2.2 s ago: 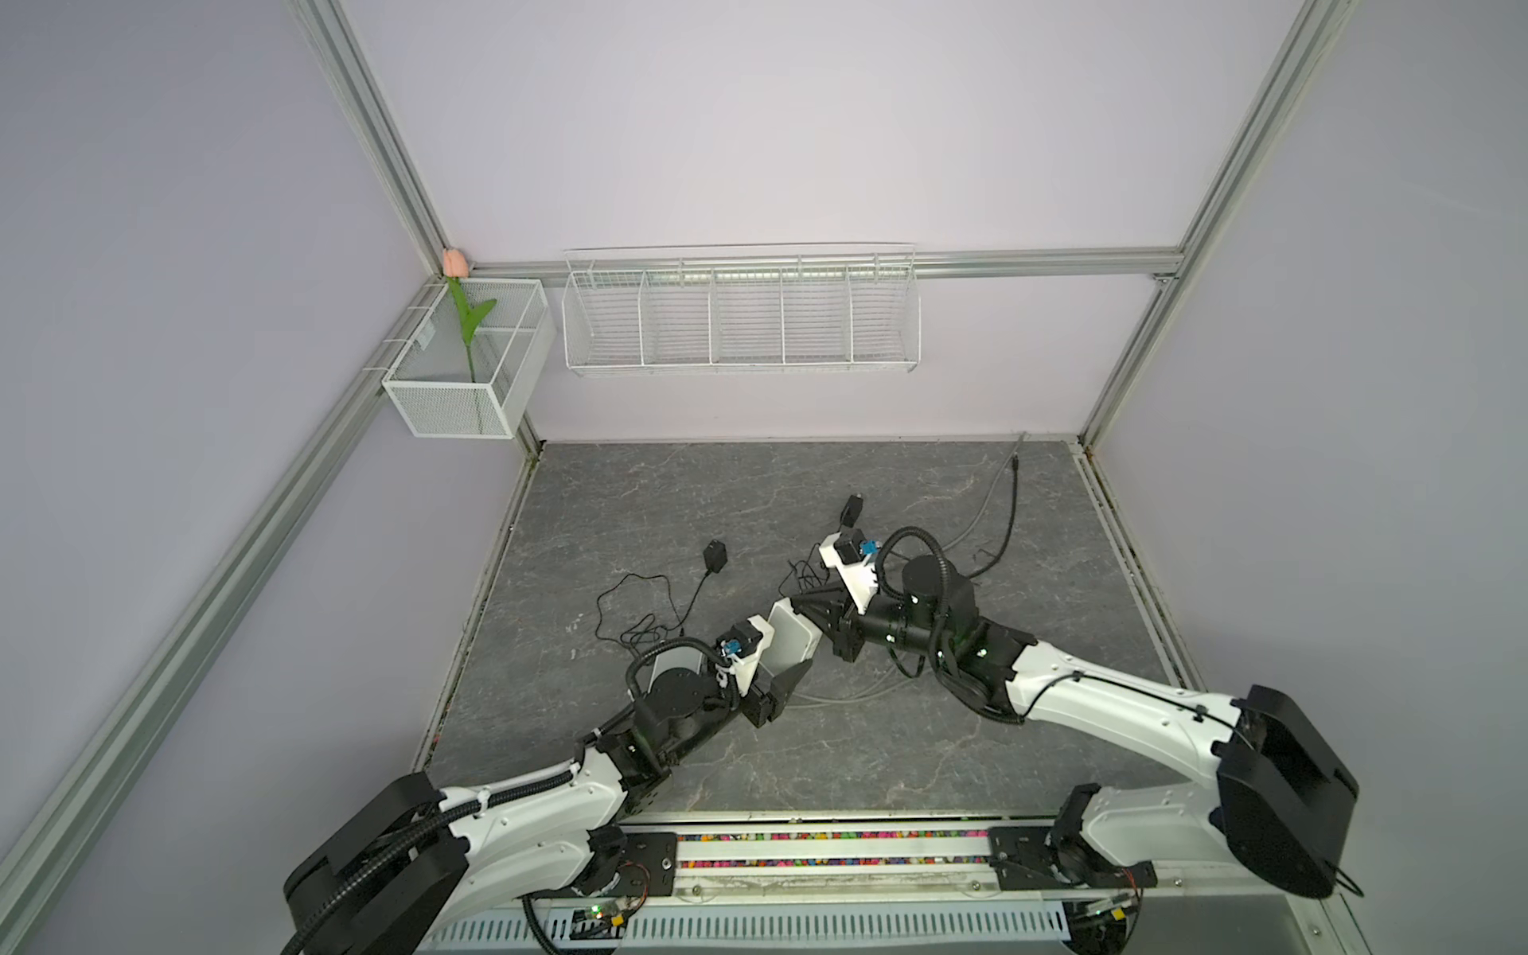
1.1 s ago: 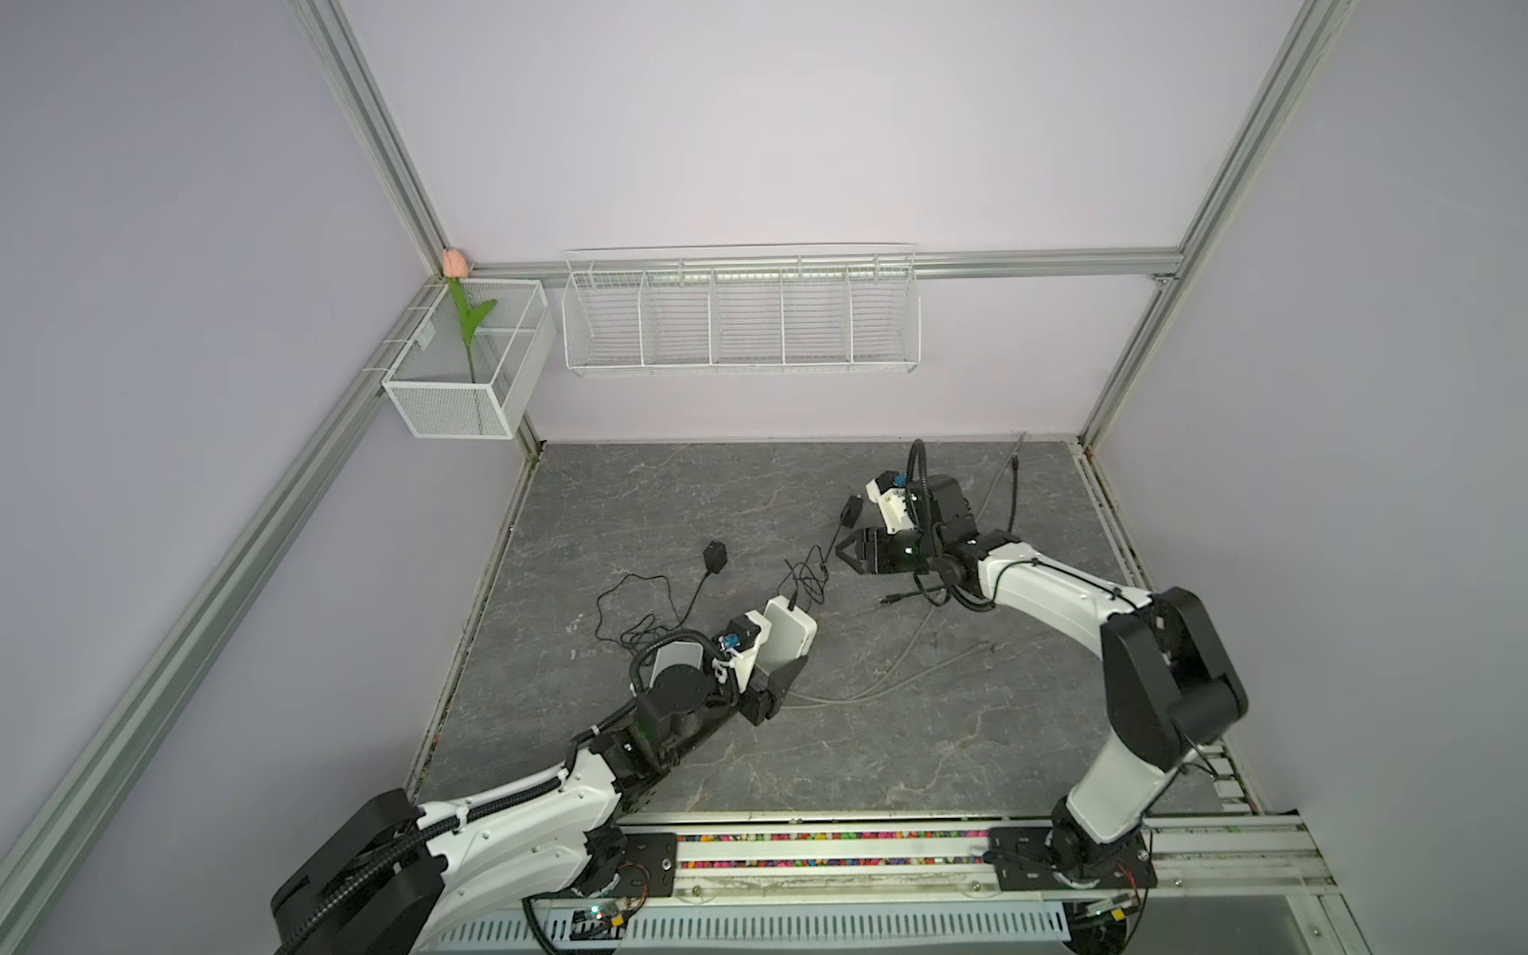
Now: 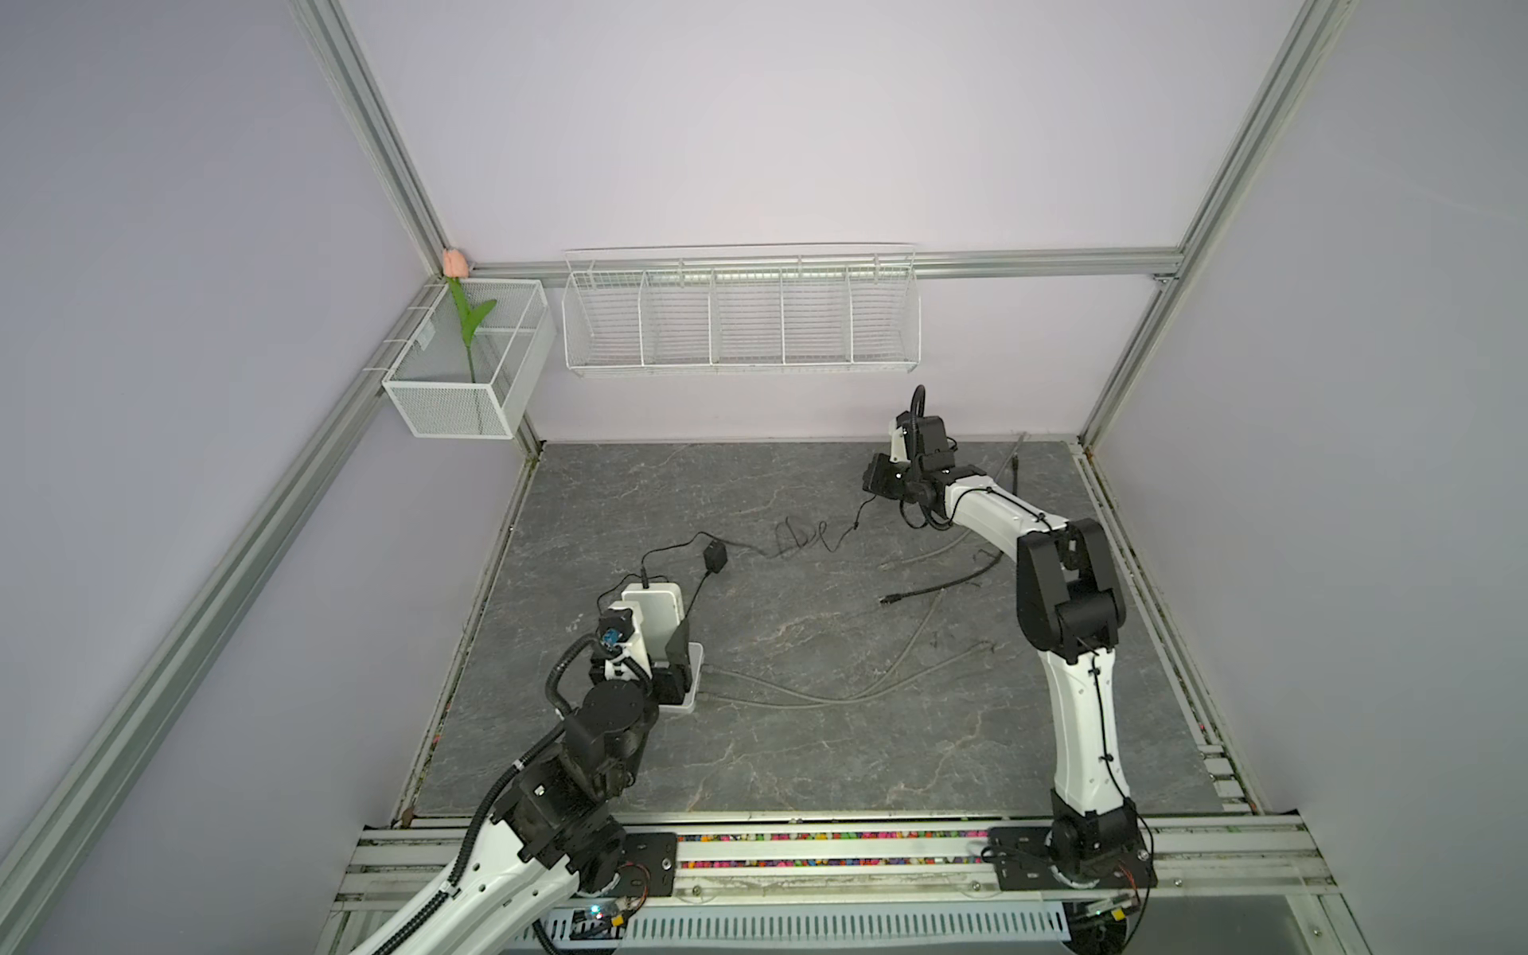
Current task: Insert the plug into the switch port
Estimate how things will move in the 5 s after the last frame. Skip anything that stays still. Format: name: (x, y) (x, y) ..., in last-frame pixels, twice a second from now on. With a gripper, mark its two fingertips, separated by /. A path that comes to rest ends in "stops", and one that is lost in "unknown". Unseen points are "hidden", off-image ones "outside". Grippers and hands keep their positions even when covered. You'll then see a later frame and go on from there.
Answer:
white network switch: (652, 618) (669, 595) (738, 587) (762, 520) (790, 607) stops
left gripper: (621, 633)/(685, 633) (643, 610)/(700, 607) (716, 597)/(757, 604) (743, 530)/(781, 534) (771, 607)/(812, 609) (773, 606)/(811, 611) (793, 590)/(805, 613) (795, 585)/(794, 618) (771, 590)/(778, 624) stops
right gripper: (871, 470)/(867, 487) (875, 475)/(870, 490) (867, 475)/(862, 487) (883, 472)/(882, 490) (891, 502)/(905, 536) (886, 533)/(908, 567) (898, 575)/(914, 608) (895, 601)/(909, 634) (895, 610)/(908, 643) (911, 639)/(921, 668) (896, 612)/(915, 641)

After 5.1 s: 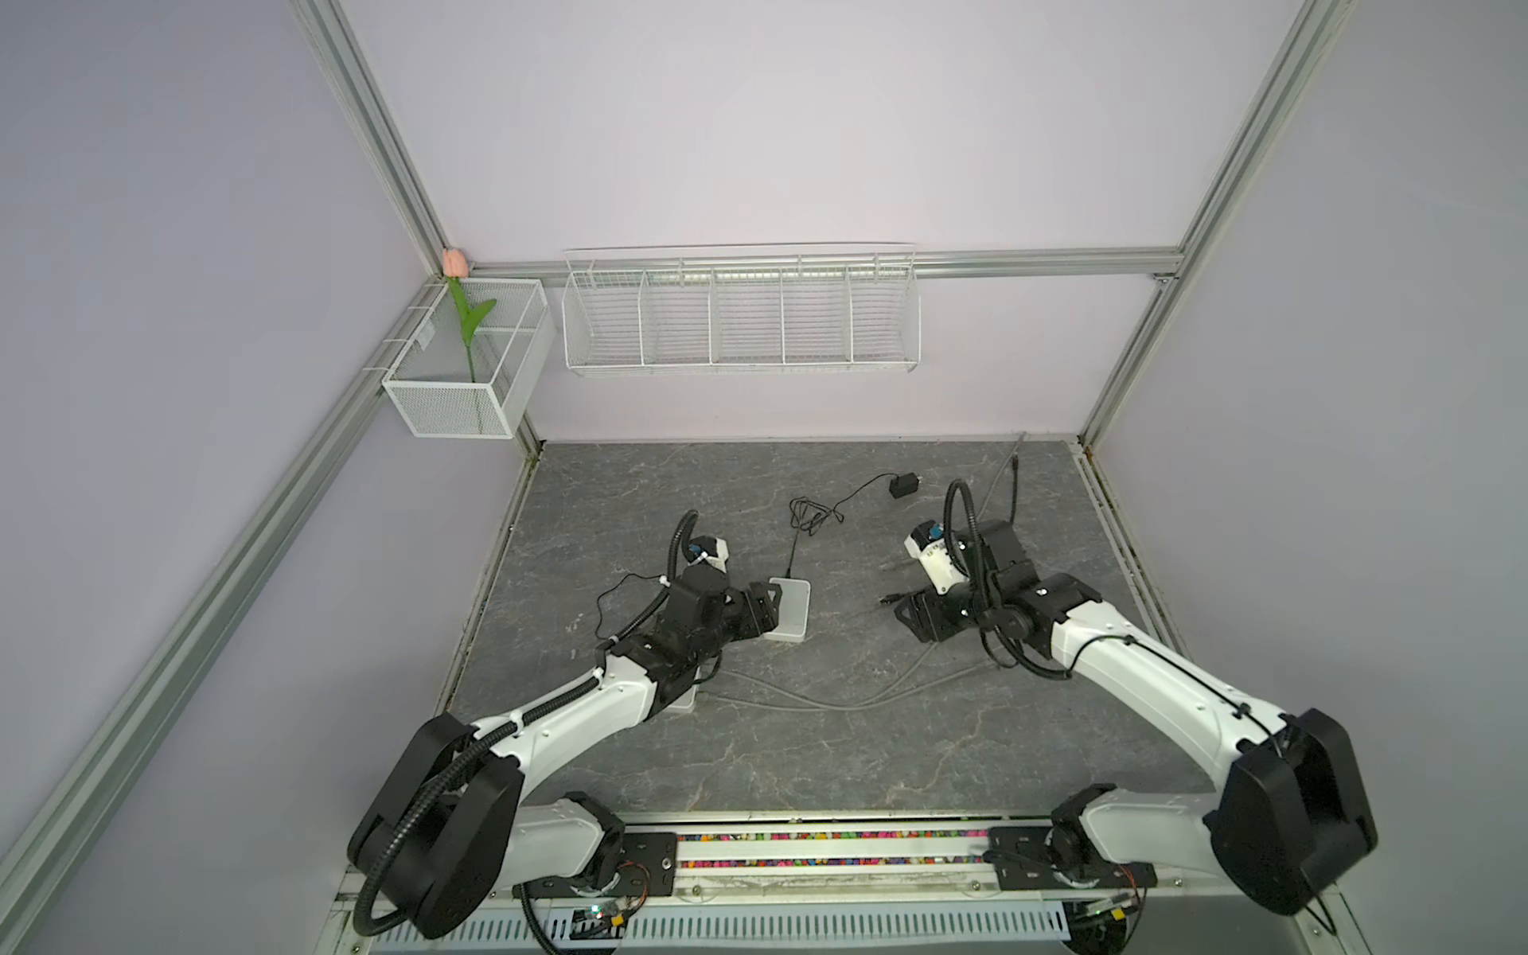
black ethernet cable: (986, 563) (986, 563) (985, 563) (981, 563) (977, 563) (974, 563) (974, 563) (974, 563) (974, 606) (970, 641) (963, 652)
left gripper: (776, 590)/(773, 623) (784, 605)/(780, 635) (796, 605)/(791, 632) (777, 598)/(772, 630) (759, 591)/(752, 627) (747, 587)/(740, 626) (743, 591)/(736, 631) (737, 596)/(732, 637) (735, 598)/(729, 639) (755, 604)/(743, 643) (797, 611)/(778, 647)
right gripper: (893, 606)/(914, 635) (881, 573)/(899, 591) (886, 590)/(900, 605) (876, 592)/(889, 608) (866, 593)/(878, 612) (861, 588)/(875, 604) (862, 587)/(876, 599) (862, 589)/(876, 601) (857, 590)/(871, 602) (853, 603)/(865, 613) (849, 611)/(859, 622)

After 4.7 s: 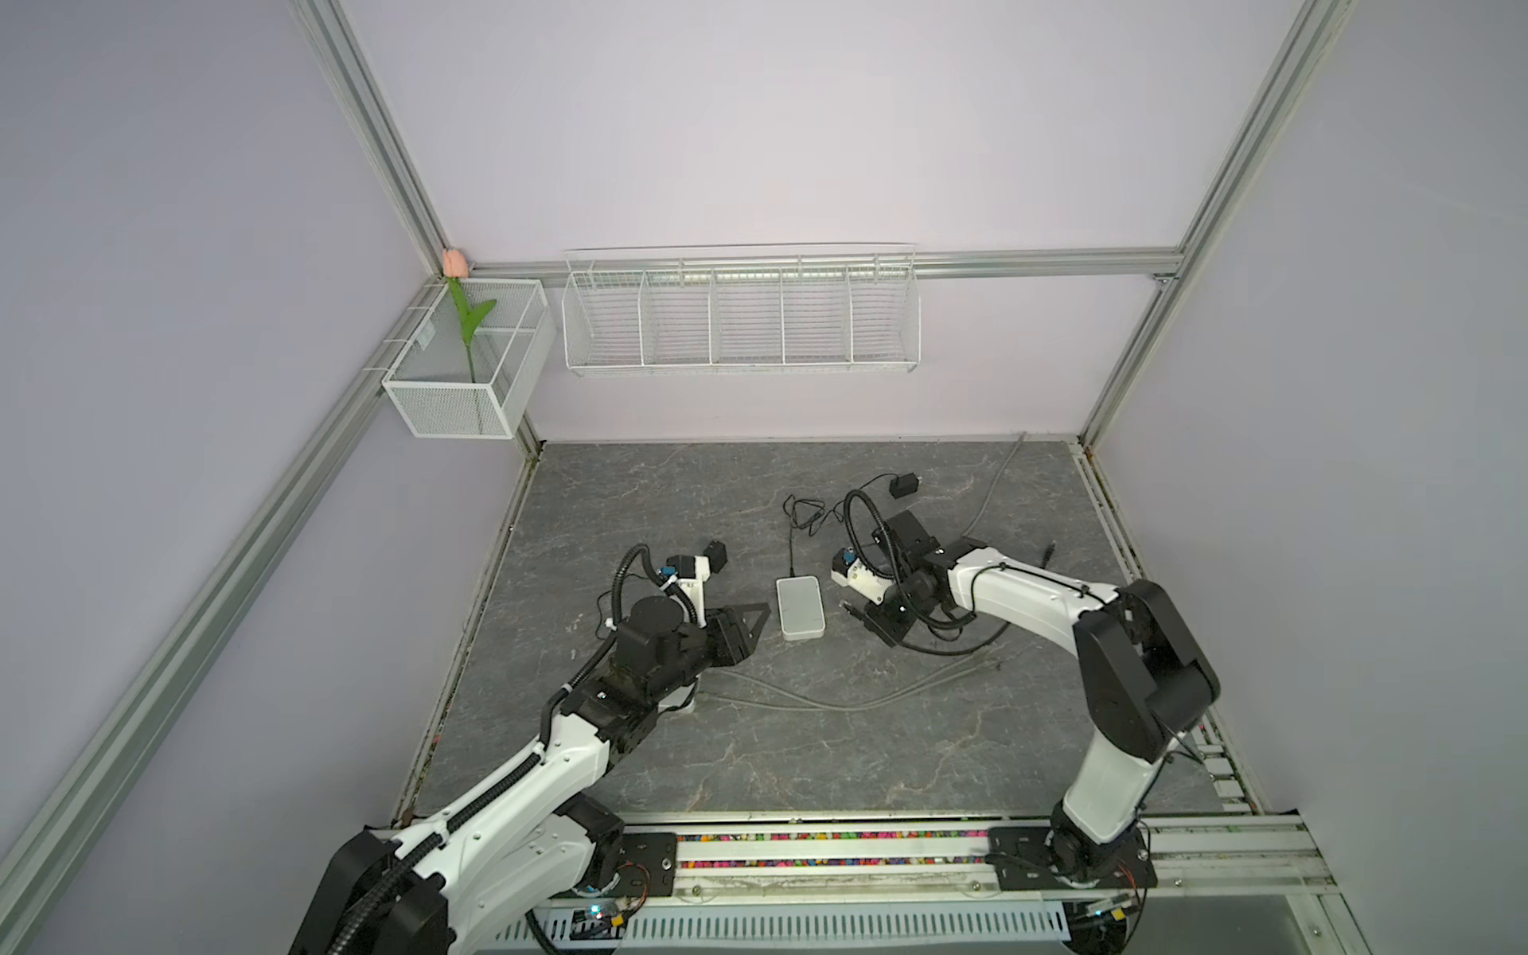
left gripper: (769, 606)/(752, 645) (817, 614)/(795, 649) (832, 609)/(815, 643) (838, 609)/(826, 632) (840, 607)/(834, 616) (843, 613)/(838, 621) (845, 618)/(840, 626) stops
right gripper: (852, 611)/(862, 621) (848, 611)/(857, 623) (847, 622)/(853, 632) (850, 628)/(855, 637) (857, 621)/(849, 646) (879, 604)/(859, 644) (894, 602)/(867, 645) (884, 615)/(862, 654) (872, 625)/(856, 659) (861, 635)/(849, 658) (848, 642)/(845, 654)

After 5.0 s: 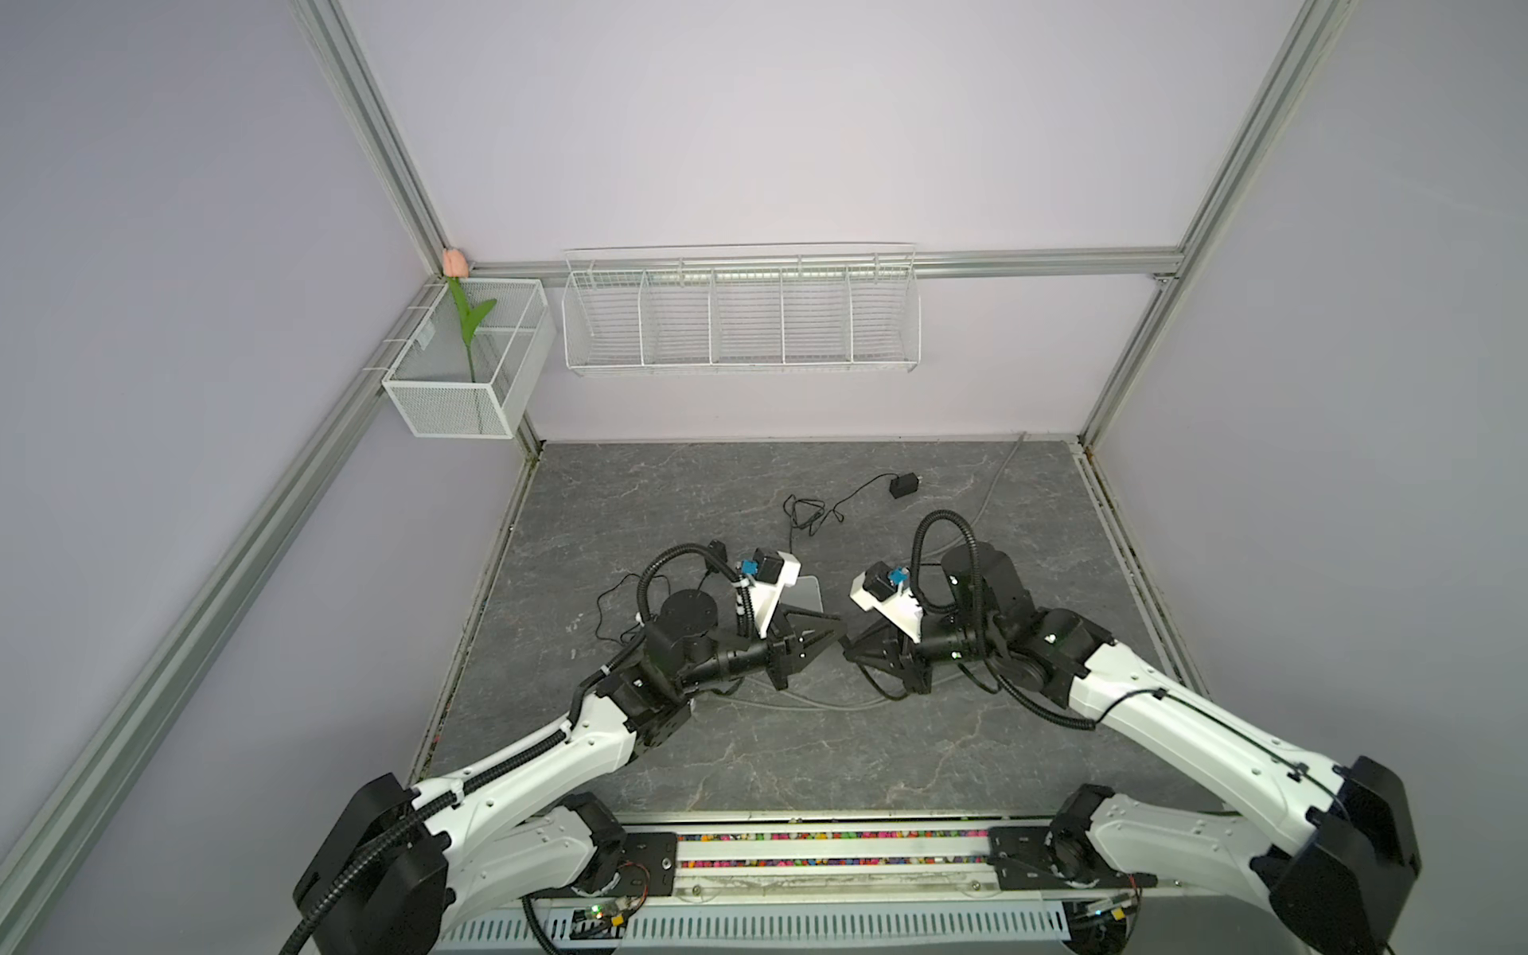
black ethernet cable: (941, 661) (946, 649) (970, 626) (977, 614) (959, 617) (947, 623) stops
left gripper: (840, 618)/(836, 633) (828, 614)/(828, 642) (791, 610)/(786, 641) (768, 603)/(764, 634) (767, 594)/(766, 623) (773, 591)/(768, 619) (776, 594)/(766, 621) (771, 600)/(764, 626) (766, 604)/(761, 630) stops
right gripper: (848, 642)/(845, 654) (848, 621)/(852, 630) (862, 616)/(866, 626) (860, 619)/(865, 629) (843, 632)/(849, 641) (835, 641)/(842, 648) (833, 642)/(840, 649) (826, 640)/(833, 648) (818, 649)/(826, 656) stops

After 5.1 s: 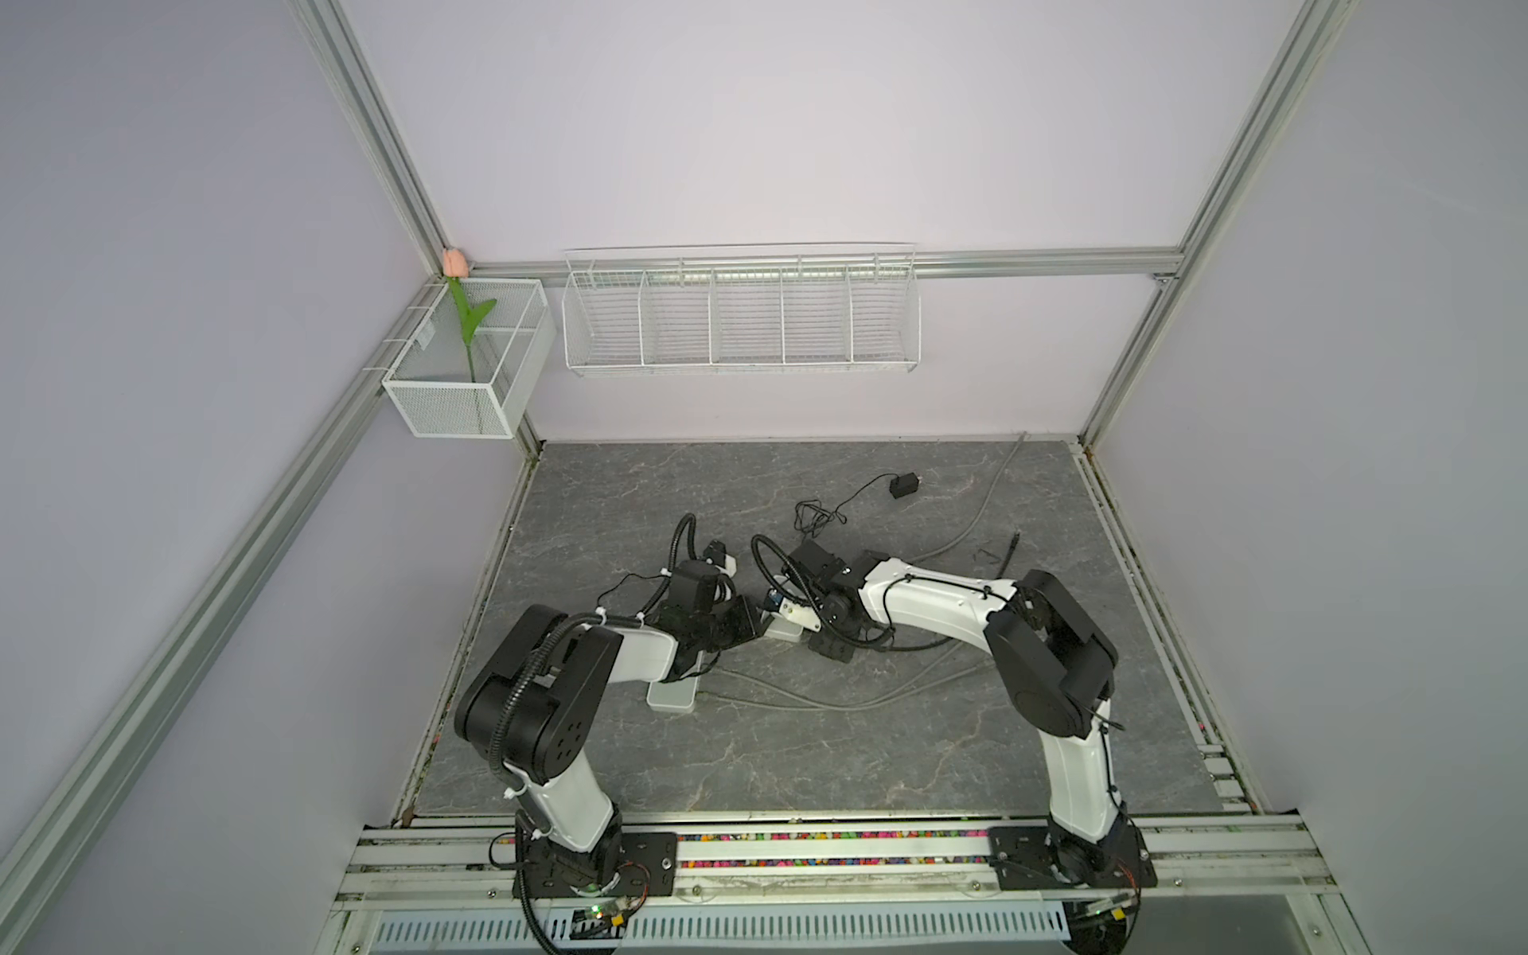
left gripper: (762, 609)/(757, 633) (760, 610)/(757, 636) (762, 614)/(760, 639) (766, 618)/(762, 642) (766, 618)/(762, 642) (766, 618)/(762, 642) (767, 620)/(762, 645) (770, 626)/(760, 655) (789, 629)/(773, 662) (811, 628)/(793, 663) (841, 617)/(825, 650)
right gripper: (809, 642)/(817, 649) (809, 644)/(817, 651) (807, 643)/(814, 650) (803, 642)/(810, 649) (802, 642)/(809, 649) (801, 640)/(808, 647) (799, 639)/(808, 647) (805, 644)/(822, 661) (850, 634)/(875, 658) (900, 630)/(931, 668) (955, 635)/(985, 693)

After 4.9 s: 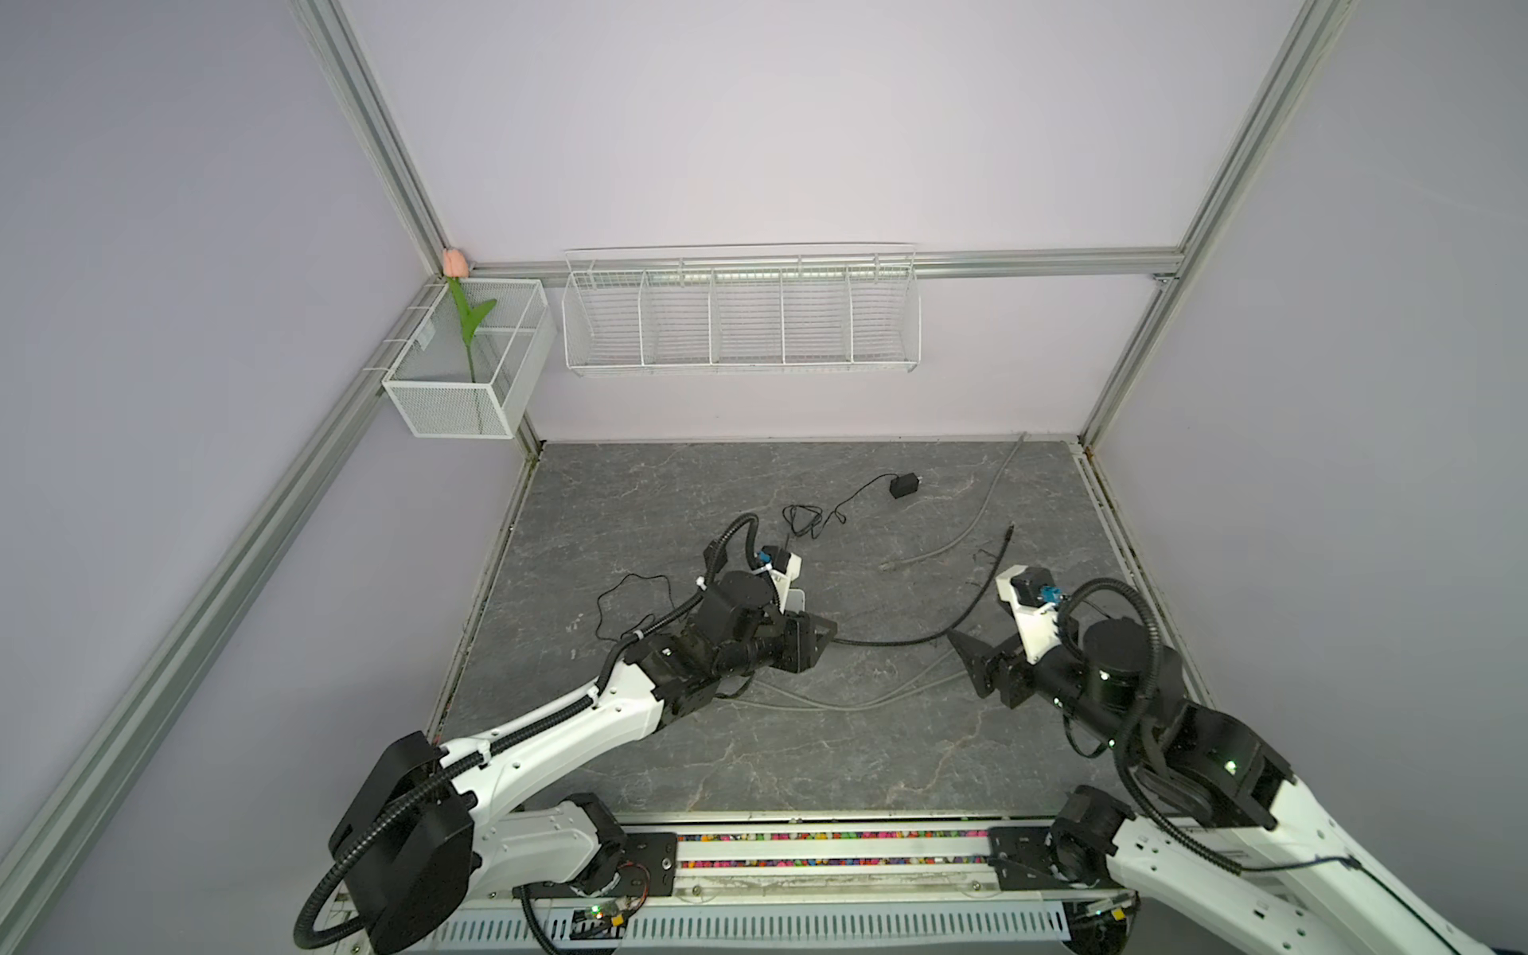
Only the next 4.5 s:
grey ethernet cable: (977, 518) (977, 518) (977, 518) (977, 518) (977, 518) (977, 518) (963, 521) (941, 527) (922, 538) (914, 552)
left gripper: (833, 623)/(817, 657) (870, 591)/(857, 623) (898, 563)/(886, 593) (899, 549)/(886, 577) (901, 557)/(888, 582) (899, 563)/(887, 582) (897, 582)/(885, 598) (888, 604)/(875, 620) (858, 621)/(844, 635) (824, 621)/(812, 635)
right gripper: (948, 633)/(979, 690) (982, 644)/(1011, 707) (1006, 653)/(1033, 720) (999, 657)/(1028, 726) (993, 659)/(1024, 728) (991, 659)/(1022, 728) (991, 659)/(1022, 728) (987, 658)/(1017, 725) (957, 646)/(987, 706) (900, 623)/(936, 676)

